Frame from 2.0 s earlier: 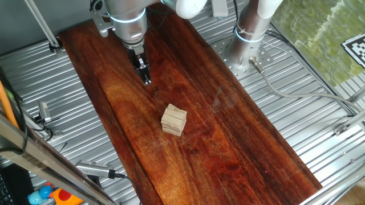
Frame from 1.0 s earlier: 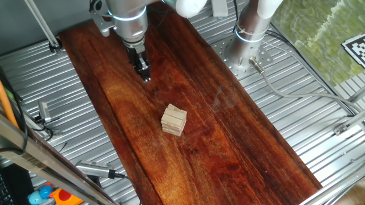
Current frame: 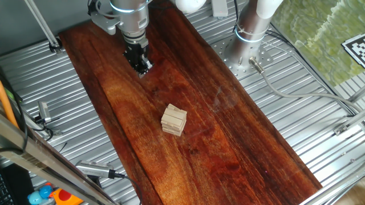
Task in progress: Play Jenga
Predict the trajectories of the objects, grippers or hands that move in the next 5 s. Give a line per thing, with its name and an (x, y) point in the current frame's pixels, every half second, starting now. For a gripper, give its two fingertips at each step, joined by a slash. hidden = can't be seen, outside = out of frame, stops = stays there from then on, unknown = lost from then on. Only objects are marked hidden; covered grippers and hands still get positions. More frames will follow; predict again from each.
gripper: (140, 76)/(140, 76) (140, 76)/(140, 76) (138, 77)/(138, 77) (138, 77)/(138, 77) (138, 77)/(138, 77) (138, 77)/(138, 77) (138, 77)/(138, 77) (138, 77)/(138, 77) (138, 77)/(138, 77) (134, 79)/(134, 79) (129, 82)/(129, 82)

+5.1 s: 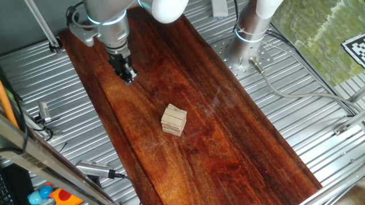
gripper: (128, 83)/(128, 83) (127, 86)/(127, 86) (127, 86)/(127, 86) (128, 89)/(127, 88) (129, 90)/(126, 87) (132, 94)/(129, 91) (135, 96)/(132, 93) (139, 98)/(133, 92) (140, 100)/(134, 94) (141, 102)/(135, 96) (142, 105)/(136, 99)

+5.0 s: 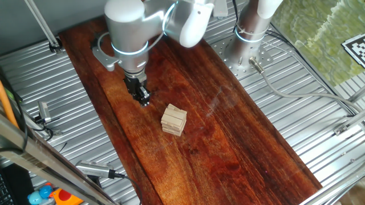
gripper: (142, 105)/(136, 99) (144, 108)/(138, 102) (147, 110)/(141, 104) (147, 108)/(143, 104) stops

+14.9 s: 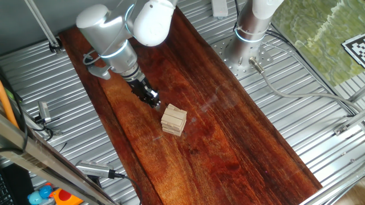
gripper: (157, 108)/(154, 106) (158, 111)/(154, 109) (158, 112)/(155, 111) (160, 112)/(156, 110) (162, 111)/(158, 109) (163, 110)/(160, 108) (163, 110)/(160, 108) (165, 109)/(161, 108) stops

